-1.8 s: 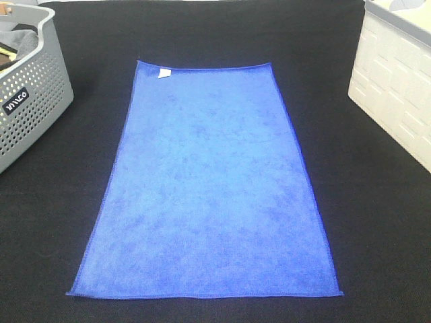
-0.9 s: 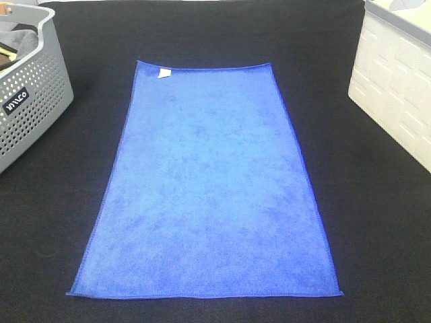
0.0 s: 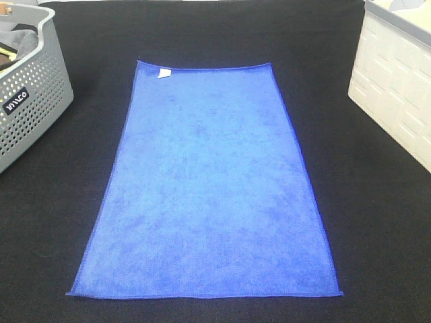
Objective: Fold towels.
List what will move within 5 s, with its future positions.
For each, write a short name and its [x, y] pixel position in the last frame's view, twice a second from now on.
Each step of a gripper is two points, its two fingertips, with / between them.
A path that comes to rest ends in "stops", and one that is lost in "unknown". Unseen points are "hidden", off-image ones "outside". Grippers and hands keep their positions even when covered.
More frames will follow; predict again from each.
left gripper: outside outside outside outside outside outside outside outside outside [110, 227]/[76, 254] [129, 231]/[111, 246]
right gripper: outside outside outside outside outside outside outside outside outside [328, 232]/[369, 250] [307, 234]/[329, 248]

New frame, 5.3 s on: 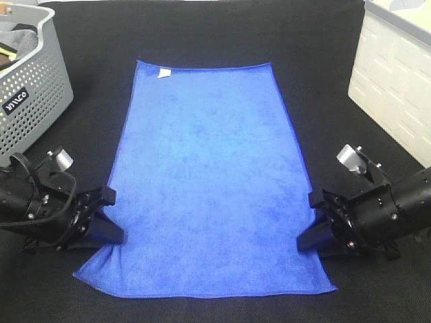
blue towel: [208, 189] [208, 191] [205, 204] [201, 218] [196, 170] [198, 147] [201, 128] [201, 126] [200, 130] stops
left gripper: [123, 236]/[120, 242] [116, 242]/[113, 248] [89, 271]/[85, 277] [70, 290]/[65, 298] [73, 198]/[70, 204] [103, 123]/[100, 128] [123, 82]/[121, 86] [135, 81]/[131, 85] [138, 80]/[111, 87] [150, 113]/[114, 117] [124, 137]/[87, 150]
right gripper: [298, 244]/[306, 251] [308, 253]/[312, 259] [325, 278]/[329, 283] [338, 301]/[342, 308] [320, 187]/[322, 193] [293, 112]/[296, 116] [287, 83]/[290, 86] [281, 85]/[284, 88] [268, 90]/[294, 96] [269, 104]/[301, 115] [280, 126]/[313, 138]

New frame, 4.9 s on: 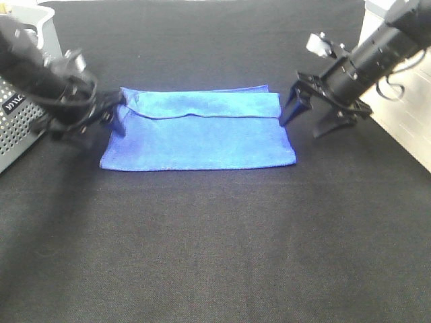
blue towel: [200, 131] [200, 131] [199, 135] [197, 147] [195, 180] [193, 152] [194, 147] [195, 146] [195, 147] [190, 146] [169, 143]
left gripper: [124, 135]/[88, 148] [124, 150]/[87, 163] [122, 157]/[96, 165] [103, 181]/[96, 182] [76, 215]/[70, 215] [89, 150]/[85, 150] [104, 137]/[99, 137] [116, 134]/[87, 139] [122, 140]/[87, 148] [116, 142]/[103, 143] [95, 113]/[87, 114]
right gripper: [281, 124]/[314, 136] [275, 142]/[306, 154] [271, 153]/[295, 159] [289, 170]/[296, 170] [302, 218]/[308, 217] [290, 147]/[296, 147] [284, 144]/[290, 144] [274, 138]/[301, 145] [268, 133]/[310, 146] stops

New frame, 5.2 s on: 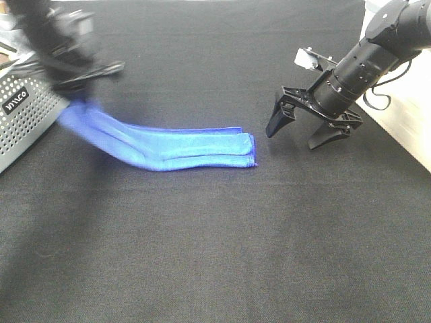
blue towel: [161, 141] [183, 144] [201, 146] stops
left gripper: [86, 102]/[80, 102] [177, 106]/[157, 115] [257, 107]/[222, 125] [203, 62]/[166, 81] [171, 54]/[134, 71] [154, 58]/[115, 72] [142, 63]/[100, 73] [129, 67]/[85, 73] [87, 71]/[41, 70] [34, 84]/[0, 82] outside
right gripper: [268, 136]/[310, 148] [268, 138]/[310, 152] [268, 141]/[310, 155] [245, 99]/[280, 124] [197, 97]/[227, 128] [175, 103]/[203, 134] [211, 98]/[243, 123] [247, 91]/[284, 110] [286, 77]/[335, 92] [317, 93]/[372, 108] outside

